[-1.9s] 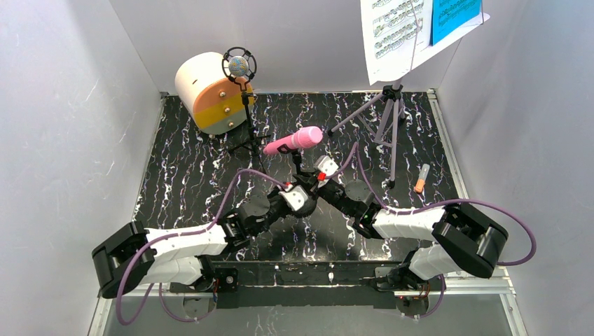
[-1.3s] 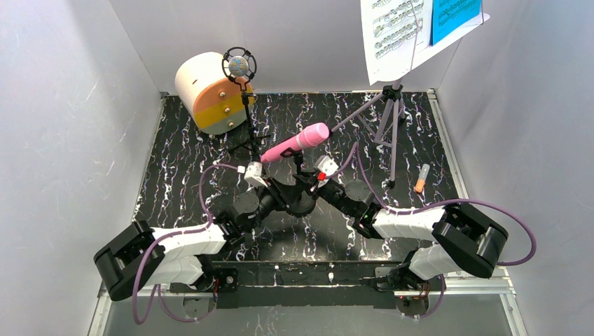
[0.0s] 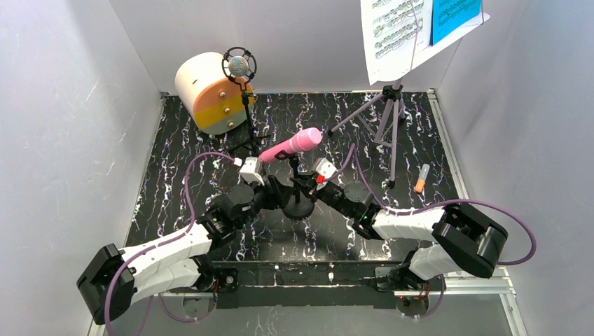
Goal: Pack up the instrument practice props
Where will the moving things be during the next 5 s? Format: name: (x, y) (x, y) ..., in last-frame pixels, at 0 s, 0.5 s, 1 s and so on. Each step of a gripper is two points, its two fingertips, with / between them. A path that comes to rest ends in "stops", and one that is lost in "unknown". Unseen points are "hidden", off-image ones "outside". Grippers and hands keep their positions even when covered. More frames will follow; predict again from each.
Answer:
robot's left gripper: (279, 187)/(292, 187) (282, 187)/(299, 197) (287, 188)/(299, 197) (293, 186)/(297, 188) (290, 186)/(291, 187) (289, 187)/(289, 186) (282, 197)/(283, 195) (278, 187)/(290, 188) (285, 187)/(299, 195) stops

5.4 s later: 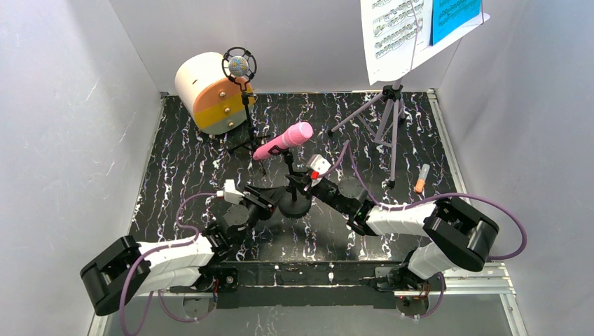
pink toy microphone: (285, 140) (285, 140) (284, 140) (283, 140) (291, 145) (292, 148) (293, 159) stops
robot's left gripper: (281, 193)/(283, 187) (265, 175)/(277, 171) (278, 160)/(294, 165) (288, 152)/(295, 155) (296, 158)/(301, 161) (296, 161)/(301, 164) (296, 172)/(301, 175) (291, 175)/(299, 180) (288, 172)/(300, 179) (285, 174)/(300, 182) (283, 170)/(300, 178)
robot's right gripper: (287, 175)/(289, 172) (287, 176)/(289, 172) (286, 176)/(289, 172) (284, 176)/(287, 173) (288, 181)/(290, 178) (295, 196)/(306, 183) (307, 205)/(321, 190) (310, 211)/(325, 197) (304, 201)/(321, 186) (295, 183)/(314, 163) (283, 168)/(303, 151)

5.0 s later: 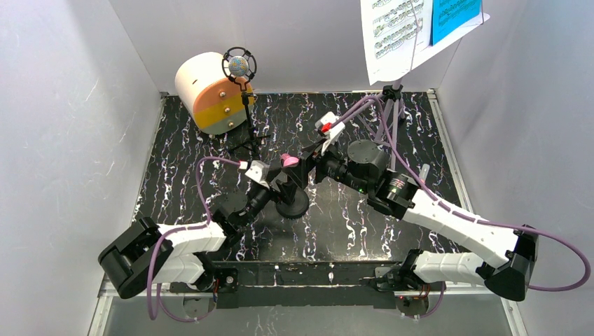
pink toy microphone: (292, 163) (296, 164) (296, 163) (292, 166) (284, 168) (282, 169) (282, 169) (281, 170) (282, 172) (289, 178) (310, 194)
black round-base microphone stand: (291, 196) (291, 195) (292, 192) (287, 192) (279, 192) (277, 192) (276, 192) (274, 192) (272, 191) (272, 191) (262, 186)
robot's left gripper: (283, 170)/(300, 178) (288, 171)/(302, 178) (295, 170)/(299, 172) (288, 169)/(293, 172) (278, 168)/(282, 171) (276, 168)/(281, 171) (275, 168)/(280, 171) (268, 168)/(274, 170) stops
robot's right gripper: (284, 168)/(303, 151) (301, 167)/(312, 157) (305, 173)/(315, 162) (310, 186)/(319, 175) (305, 194)/(314, 184) (283, 183)/(299, 166) (284, 182)/(291, 174) (283, 184)/(289, 175) (286, 186)/(292, 177) (294, 192)/(299, 182) (305, 199)/(311, 190)

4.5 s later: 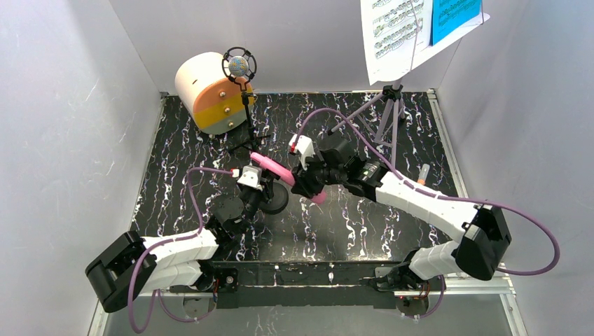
pink toy microphone: (290, 178) (311, 195) (325, 202) (322, 194) (312, 191) (306, 189) (303, 184) (287, 155) (238, 108) (177, 107) (184, 142)
black round-base microphone stand: (272, 191) (261, 185) (254, 182) stops
robot's left gripper: (265, 169)/(271, 170) (264, 168)/(269, 169) (246, 163)/(252, 163) (240, 166)/(259, 165) (251, 169)/(270, 165) (286, 176)/(298, 172) (300, 175)/(303, 174) (284, 144)/(289, 143) (229, 95)/(234, 91) (163, 103)/(162, 97) (171, 140)/(172, 134)
robot's right gripper: (294, 192)/(300, 183) (306, 200)/(312, 191) (327, 212)/(335, 204) (319, 203)/(327, 197) (308, 203)/(315, 198) (301, 201)/(307, 195) (300, 200)/(305, 194) (305, 197)/(319, 180) (319, 198)/(336, 180) (323, 200)/(341, 182) (323, 202)/(341, 185)

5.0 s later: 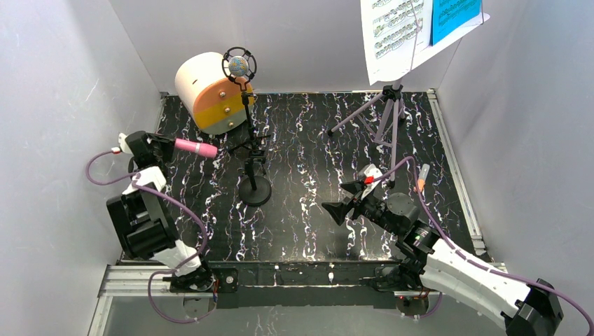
pink toy microphone: (185, 145) (190, 146) (196, 148) stops
black round-base microphone stand: (254, 181) (254, 181) (254, 181) (254, 181) (254, 181) (254, 181) (254, 181) (253, 181) (243, 181) (205, 184) (170, 188)
robot's left gripper: (173, 142)/(174, 136) (185, 160)/(185, 150) (182, 159)/(184, 144) (204, 165)/(212, 151) (212, 179)/(229, 170) (233, 165)/(250, 173) (245, 163)/(257, 175) (251, 170)/(254, 173) (241, 171)/(245, 174) (201, 174)/(206, 174) (153, 179)/(158, 176)

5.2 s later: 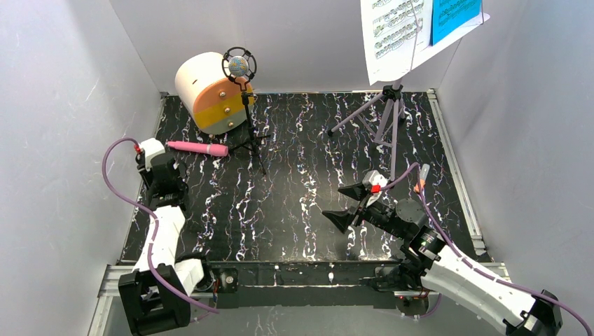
silver studio microphone on black tripod: (246, 108) (246, 108) (246, 108) (246, 108) (246, 108) (249, 110) (264, 126) (280, 142) (290, 153) (289, 157) (289, 159)
robot's left gripper: (148, 181)/(153, 178) (130, 192)/(153, 172) (146, 146)/(177, 133) (213, 121)/(234, 118) (238, 121)/(258, 122) (246, 120)/(258, 120) (270, 124)/(271, 124) (289, 155)/(290, 155) (294, 171)/(295, 172) stops
robot's right gripper: (323, 211)/(338, 190) (322, 212)/(337, 192) (320, 209)/(336, 190) (317, 205)/(333, 186) (316, 204)/(333, 185) (316, 205)/(332, 186) (315, 206)/(331, 188) (309, 207)/(325, 191) (305, 207)/(318, 185) (294, 198)/(304, 177) (289, 190)/(295, 175)

